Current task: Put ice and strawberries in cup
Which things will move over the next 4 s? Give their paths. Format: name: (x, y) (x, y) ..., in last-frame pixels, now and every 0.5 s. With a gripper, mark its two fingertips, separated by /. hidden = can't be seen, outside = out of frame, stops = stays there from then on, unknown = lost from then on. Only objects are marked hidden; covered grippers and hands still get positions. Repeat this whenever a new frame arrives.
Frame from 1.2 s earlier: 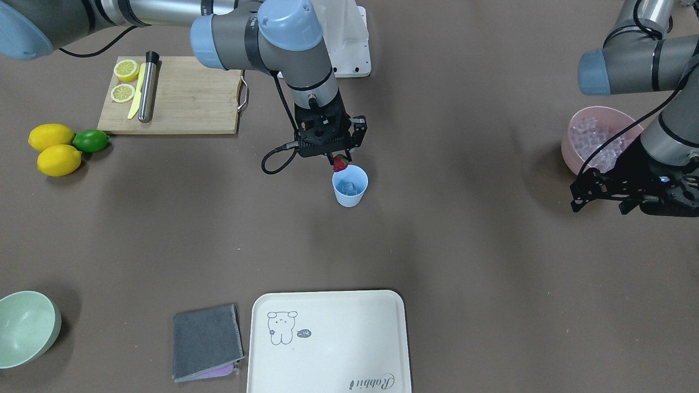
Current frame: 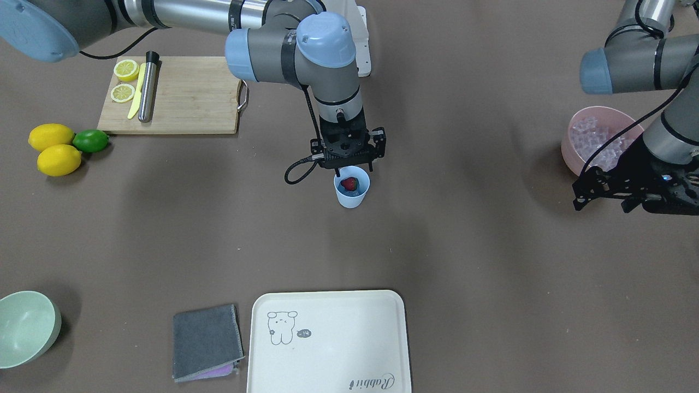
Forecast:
robot's left gripper: (623, 209)/(578, 206) (690, 203)/(639, 201) outside outside outside outside outside outside outside
robot's right gripper: (369, 171)/(341, 176) (309, 186)/(266, 195) (84, 199)/(34, 212) outside outside outside outside outside outside

